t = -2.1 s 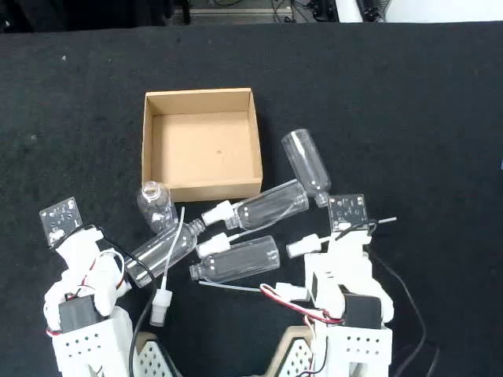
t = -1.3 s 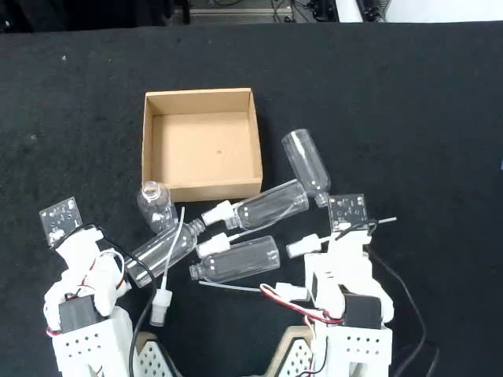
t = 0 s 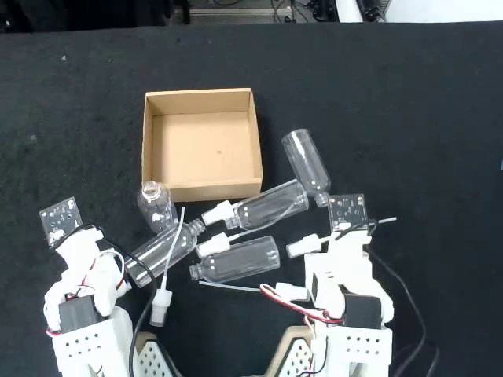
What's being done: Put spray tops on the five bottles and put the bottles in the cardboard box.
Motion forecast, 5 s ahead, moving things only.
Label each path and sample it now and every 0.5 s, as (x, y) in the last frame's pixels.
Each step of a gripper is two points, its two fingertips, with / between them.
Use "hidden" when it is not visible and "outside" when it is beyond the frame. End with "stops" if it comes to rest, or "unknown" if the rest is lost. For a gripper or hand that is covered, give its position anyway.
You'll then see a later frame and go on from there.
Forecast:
left gripper: (91, 253)/(97, 251) (91, 253)/(97, 251) (91, 253)/(97, 251) (91, 253)/(97, 251) (91, 253)/(97, 251) (91, 253)/(97, 251) (91, 253)/(97, 251) (91, 253)/(97, 251) (91, 253)/(97, 251) (91, 253)/(97, 251) (61, 234)/(67, 230)

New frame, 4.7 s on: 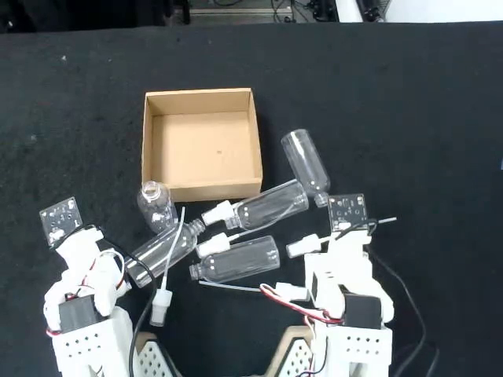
clear plastic bottle: (158, 207) (158, 207) (158, 207) (158, 207) (158, 207) (159, 207) (160, 207) (159, 205) (126, 197) (73, 201) (21, 222)
white spray top with tube: (165, 286) (165, 286) (165, 286) (165, 286) (165, 286) (165, 286) (165, 286) (165, 286) (171, 287) stops
left gripper: (91, 253)/(97, 251) (40, 221)/(46, 217) (80, 217)/(101, 213) (121, 214)/(155, 209) (135, 207)/(177, 202) (138, 204)/(180, 199) (145, 206)/(182, 203) (145, 206)/(178, 203) (110, 198)/(145, 191) (56, 202)/(91, 190) (12, 222)/(30, 204)
right gripper: (335, 240)/(342, 240) (335, 240)/(342, 240) (331, 240)/(338, 239) (328, 240)/(335, 238) (326, 240)/(333, 238) (326, 240)/(333, 238) (326, 240)/(333, 238) (326, 241)/(333, 240) (326, 241)/(333, 240) (329, 240)/(336, 238) (283, 255)/(288, 250)

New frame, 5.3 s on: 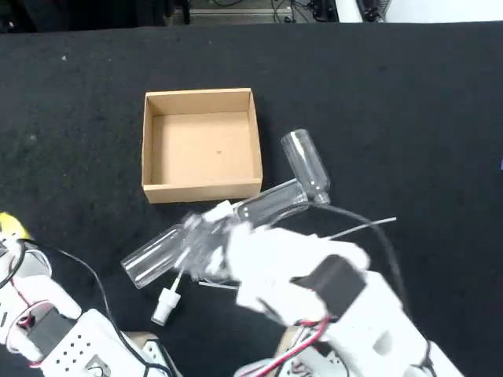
clear plastic bottle: (237, 260) (237, 260) (237, 260) (237, 261) (237, 262) (237, 260) (238, 262) (241, 269) (244, 272) (244, 273) (247, 277)
white spray top with tube: (175, 288) (175, 288) (175, 288) (175, 288) (175, 288) (172, 283) (171, 281) (172, 279) hidden hidden (156, 232)
white spray top with tube: (273, 291) hidden hidden hidden hidden hidden hidden (268, 301) stops
right gripper: (234, 271)/(237, 262) (189, 289)/(191, 263) (182, 286)/(186, 251) (181, 286)/(185, 247) (181, 291)/(185, 246) (162, 302)/(164, 262) (157, 299)/(159, 269) (156, 293)/(157, 273) (151, 292)/(152, 274) (148, 293)/(149, 275) (143, 251)/(148, 232)

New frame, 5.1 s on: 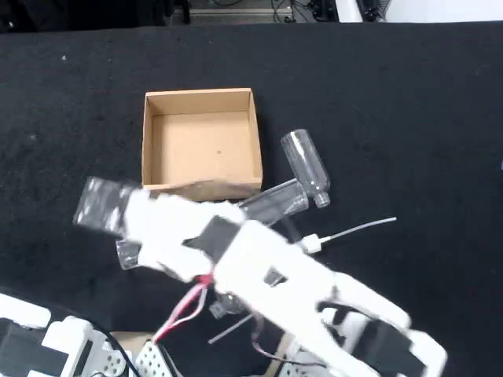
clear plastic bottle: hidden hidden (119, 143) (190, 169) (196, 176) (197, 177) (197, 177) (178, 159) (156, 118) (164, 102) (162, 106)
clear plastic bottle: (248, 278) (240, 268) stops
white spray top with tube: (156, 232) (219, 112) (253, 46) (209, 53) (182, 83) (184, 106) (187, 141) (168, 142) (145, 99) (155, 82) (153, 85)
left gripper: outside outside (97, 139)/(146, 137) (170, 161)/(214, 174) (179, 167)/(220, 182) (180, 168)/(221, 185) (180, 168)/(221, 185) (160, 150)/(203, 161) (137, 113)/(180, 114) (146, 97)/(184, 98) (144, 99)/(180, 100)
right gripper: (141, 240)/(148, 221) (200, 100)/(229, 84) (238, 23)/(277, 16) (188, 31)/(227, 19) (155, 61)/(190, 46) (155, 86)/(191, 67) (150, 121)/(192, 92) (200, 132)/(239, 107) (281, 130)/(308, 122) (281, 149)/(309, 144) (281, 151)/(310, 147)

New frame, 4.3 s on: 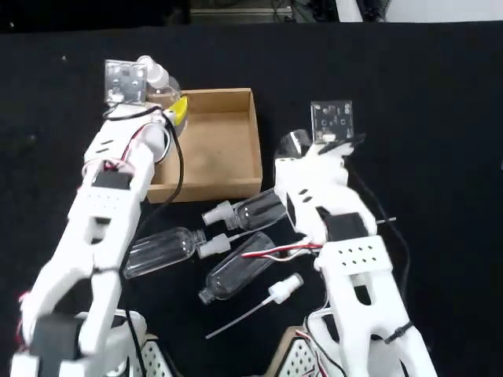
clear plastic bottle: (165, 101) (163, 104) (160, 108) stops
clear plastic bottle: (160, 252) (160, 252) (160, 252) (160, 252) (160, 252) (160, 252) (160, 252) (160, 252) (160, 252) (160, 254) (138, 251)
left gripper: (147, 97)/(186, 97) (145, 99)/(182, 99) (143, 101)/(177, 101) (141, 101)/(180, 102) (141, 101)/(189, 104) (104, 102)/(163, 112) (141, 216)/(173, 241) (156, 233)/(187, 266) (161, 235)/(192, 270) (160, 237)/(185, 270) (132, 236)/(153, 259)
right gripper: (281, 148)/(309, 143) (281, 150)/(310, 146) (281, 153)/(310, 149) (281, 153)/(310, 149) (281, 153)/(310, 149) (281, 153)/(310, 149) (281, 153)/(310, 149) (281, 153)/(310, 149) (281, 153)/(310, 149) (281, 153)/(310, 150) (287, 164)/(313, 156)

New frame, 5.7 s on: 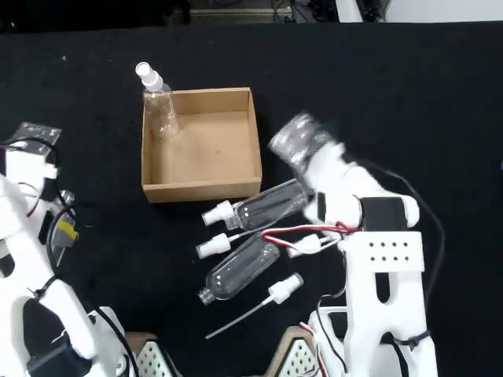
clear plastic bottle: (55, 232) (49, 235) (49, 235) (49, 235) (60, 217) (73, 195) (140, 163) (183, 151) (185, 155) stops
white spray top with tube: (325, 239) (325, 239) (325, 239) (325, 239) (328, 205) (333, 162) (310, 92) (280, 41) (251, 22) (215, 33) (222, 27)
left gripper: (41, 225)/(77, 237) (34, 228)/(70, 240) (34, 228)/(70, 240) (34, 228)/(70, 240) (44, 211)/(83, 221) (58, 191)/(100, 197) (121, 160)/(168, 171) (162, 145)/(211, 160) (166, 145)/(215, 159) stops
right gripper: (305, 197)/(324, 177) (310, 239)/(314, 212) (307, 256)/(306, 229) (309, 254)/(306, 235) (312, 203)/(321, 190) (317, 139)/(339, 131) (296, 58)/(333, 52) (271, 12)/(315, 9) (246, 0)/(291, 0) (202, 0)/(245, 0) (206, 0)/(250, 0)

